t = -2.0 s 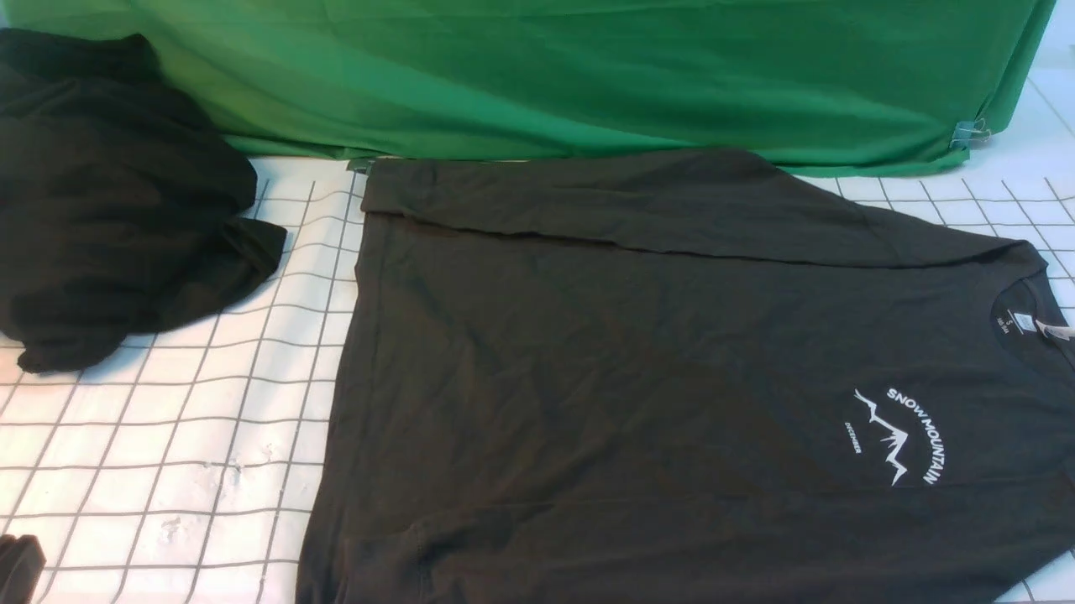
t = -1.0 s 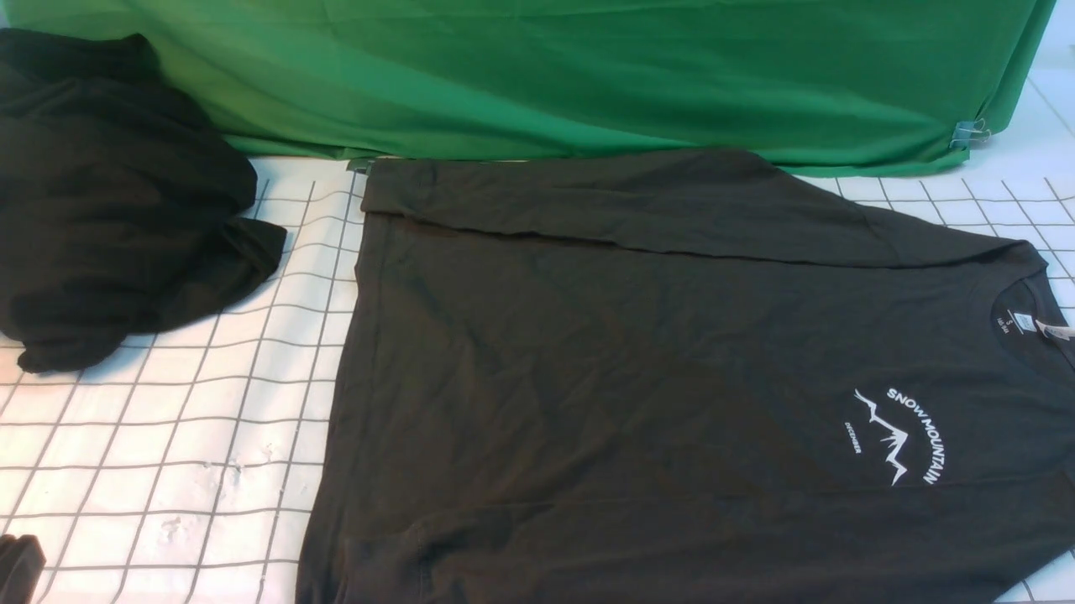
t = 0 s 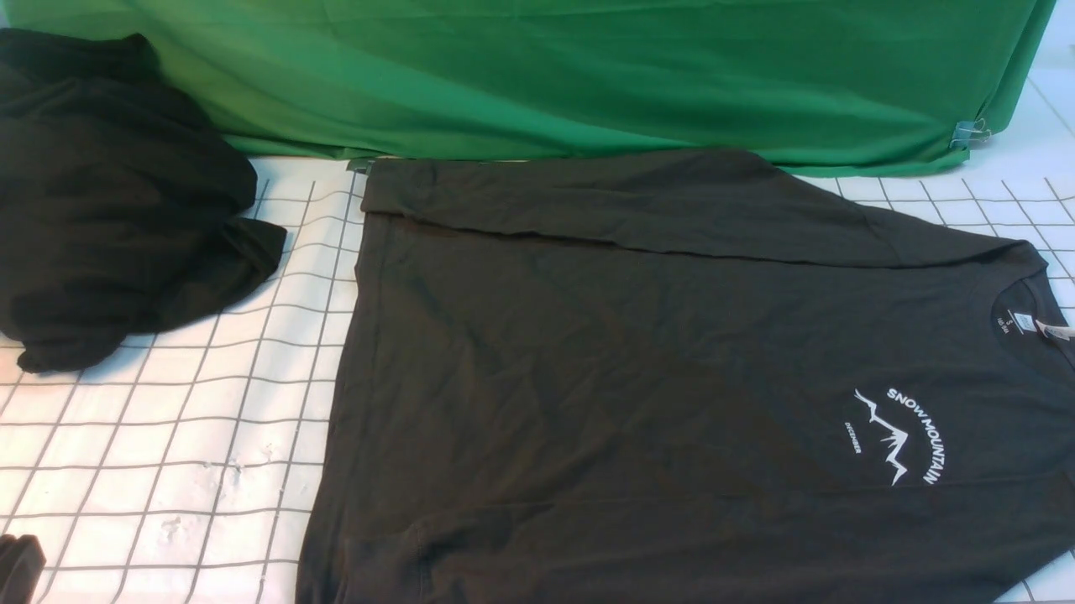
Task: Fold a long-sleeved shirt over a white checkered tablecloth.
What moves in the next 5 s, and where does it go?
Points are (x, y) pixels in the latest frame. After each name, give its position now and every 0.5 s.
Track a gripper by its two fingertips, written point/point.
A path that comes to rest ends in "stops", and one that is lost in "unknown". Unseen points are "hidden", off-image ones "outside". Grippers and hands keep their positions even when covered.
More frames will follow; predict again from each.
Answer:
dark long-sleeved shirt: (685, 396) (685, 396) (685, 396) (685, 396) (685, 396) (685, 396) (681, 391) (671, 378) stops
robot's left gripper: (22, 552)/(27, 552) (77, 516)/(76, 513) outside (273, 534)/(276, 534) (329, 578)/(356, 578) (363, 554)/(395, 554) (386, 440)/(389, 440) (377, 272)/(388, 269) (342, 186)/(388, 168) (362, 211)/(385, 196) (375, 199)/(387, 190)

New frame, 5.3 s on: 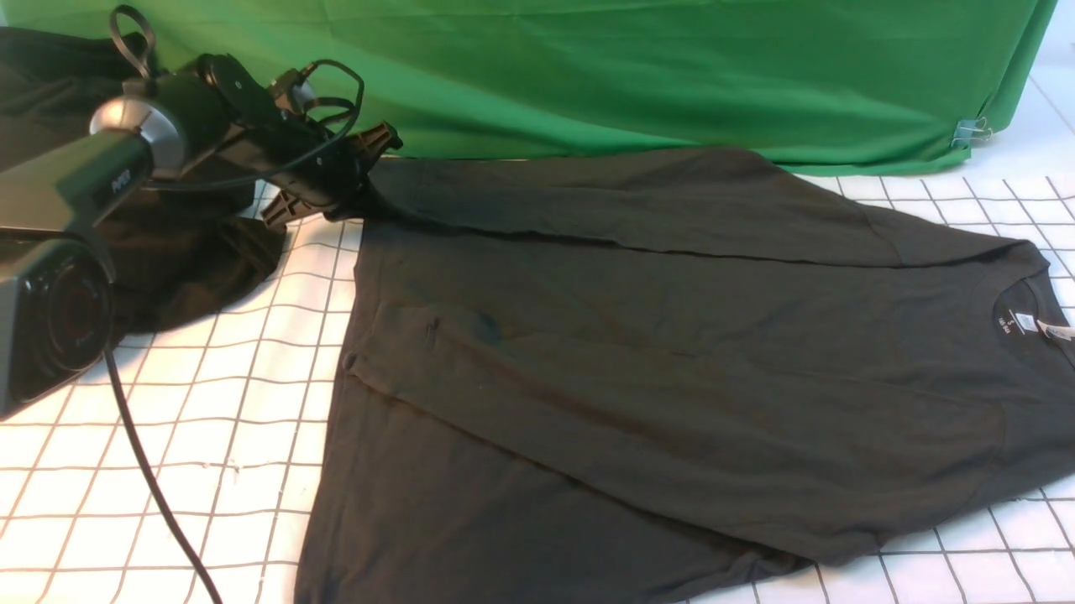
robot's left gripper: (384, 209)/(384, 209) (355, 202)/(369, 194) (370, 208)/(390, 195) (370, 187)/(372, 186) (363, 189)/(379, 178) (373, 203)/(381, 197) (367, 118)/(369, 117) (359, 128)/(361, 126) (334, 457)/(343, 455) (263, 450)/(334, 434) outside

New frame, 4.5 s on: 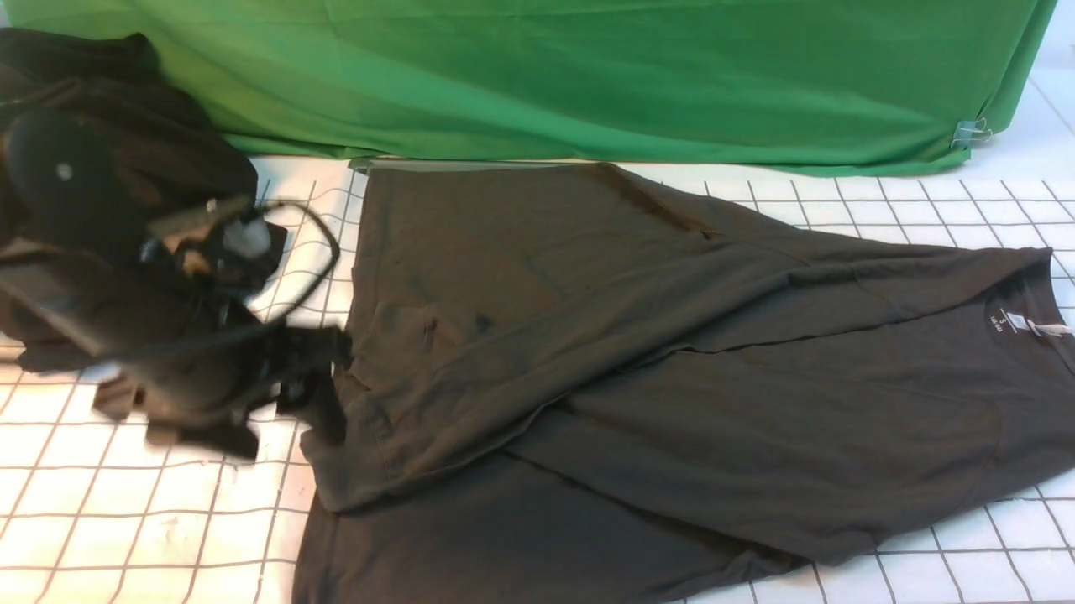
dark long-sleeved shirt: (662, 386) (662, 386) (662, 384) (662, 383) (662, 383) (664, 380) (669, 413) (667, 419) (660, 368) (650, 330) (645, 297)
robot's left gripper: (263, 450)/(334, 434) outside (320, 602)/(325, 601) (295, 567)/(297, 567) (295, 568)/(297, 568) (295, 559)/(297, 559) (248, 595)/(251, 595) (261, 551)/(264, 551) (318, 313)/(320, 312) (341, 204)/(343, 203) (344, 185)/(345, 184)
robot's right gripper: outside outside outside outside/(907, 564) (809, 596)/(848, 533) (812, 555)/(814, 552) outside (857, 537)/(858, 535) (840, 310)/(842, 309) (762, 219)/(764, 219) (763, 196)/(764, 195)

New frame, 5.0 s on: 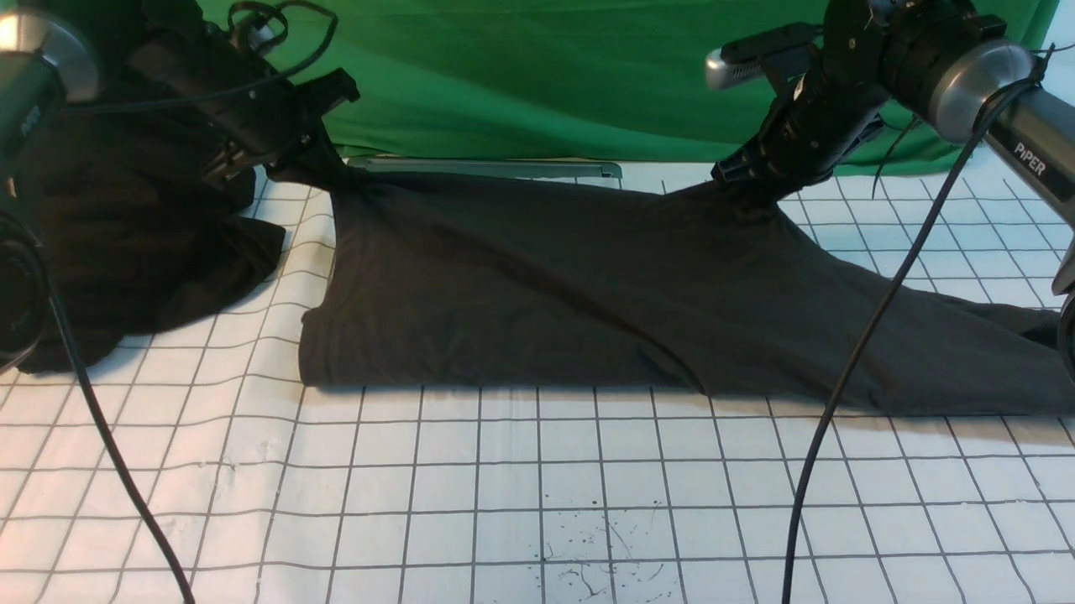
dark long-sleeved shirt: (645, 297) (647, 307) (647, 308) (647, 308) (647, 309) (652, 305) (655, 305) (655, 305) (655, 307) (649, 310) (693, 319)
robot's left gripper: (344, 185)/(345, 184) (326, 200)/(343, 190) (298, 114)/(335, 97) (299, 281)/(304, 279) (284, 277)/(321, 264) (283, 286)/(322, 273) (261, 299)/(301, 289) (278, 371)/(321, 360) (312, 386)/(352, 375) (297, 397)/(297, 396) (260, 359)/(296, 355)
robot's right gripper: (763, 196)/(764, 195) (751, 196)/(798, 183) (1015, 62)/(1032, 59) outside (1069, 374)/outside outside (1048, 318)/outside outside (1052, 344)/outside (1041, 354)/outside outside

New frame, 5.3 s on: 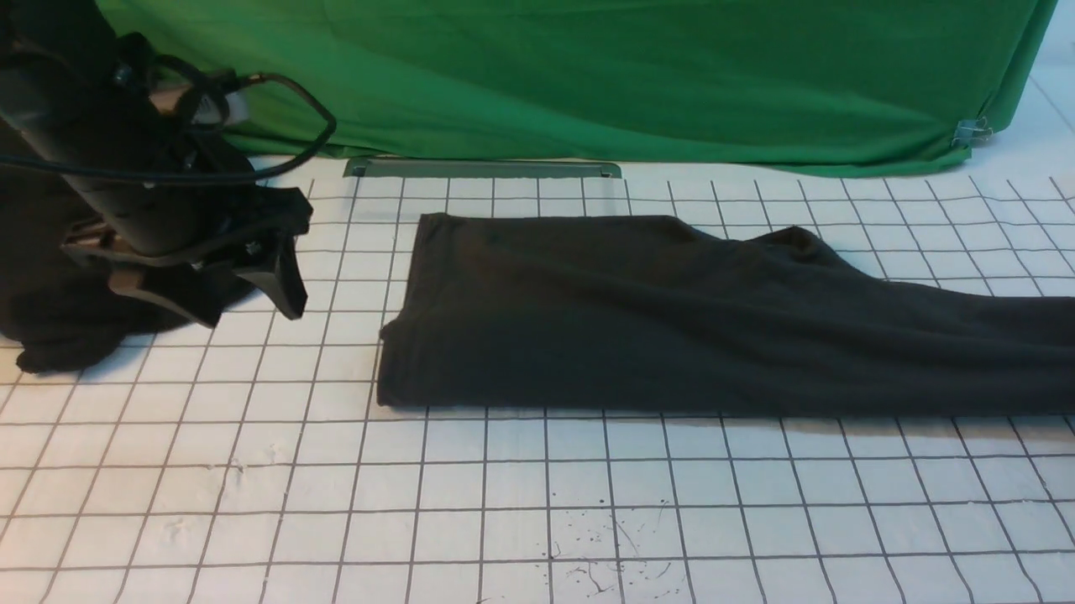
dark long-sleeved shirt: (726, 325) (723, 315) (642, 311) (610, 317) (611, 319) (611, 319) (610, 334) (606, 407) (611, 453) stops
robot's left gripper: (223, 313)/(292, 304) (282, 277)/(286, 276) (320, 260)/(320, 260) (312, 262)/(328, 259) (309, 346)/(369, 329) (391, 382)/(437, 372) (429, 393)/(430, 393) (421, 515)/(422, 515) (394, 556)/(394, 556) (370, 573)/(406, 573) (317, 483)/(396, 489)
robot's right gripper: outside outside (512, 220)/(516, 220) (449, 244)/(516, 244) (760, 319)/(837, 310) (734, 417)/(801, 405) (769, 419)/(774, 418) (800, 459)/(805, 458) (822, 555)/(827, 553) (810, 553)/(869, 526) (967, 388)/(968, 388)

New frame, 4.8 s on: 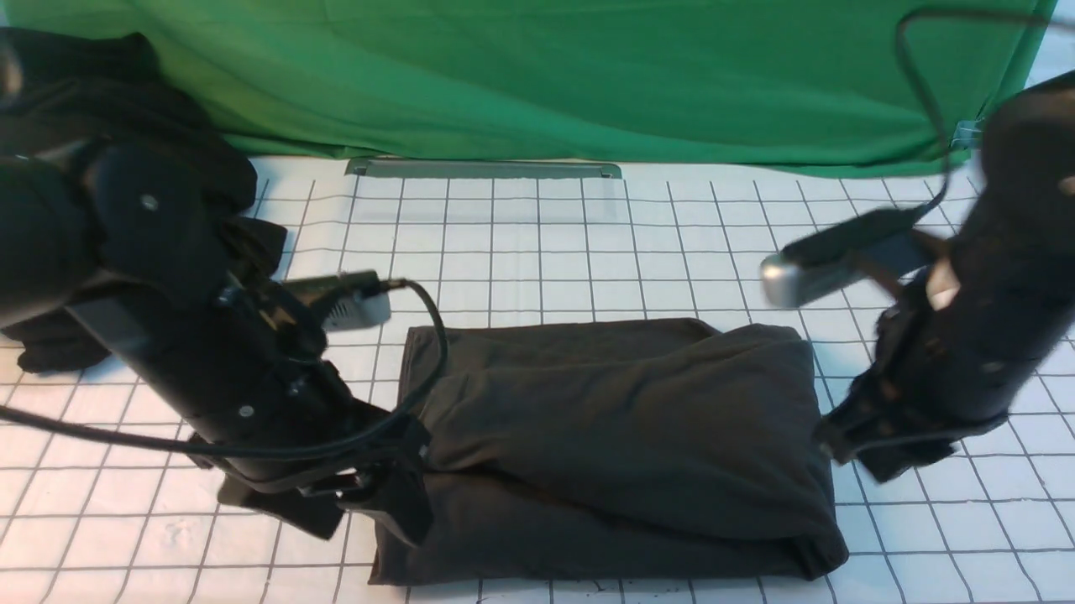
robot's left gripper: (341, 525)/(415, 529) (313, 451)/(378, 455) (327, 432)/(352, 434) (334, 406)/(354, 408) (336, 405)/(337, 405) (335, 386)/(336, 386) (269, 373)/(269, 373) (30, 433)/(30, 434) outside/(0, 464) (29, 467)/(30, 467) (9, 513)/(9, 513)
robot's right gripper: (864, 465)/(886, 455) outside outside outside outside outside outside outside stops

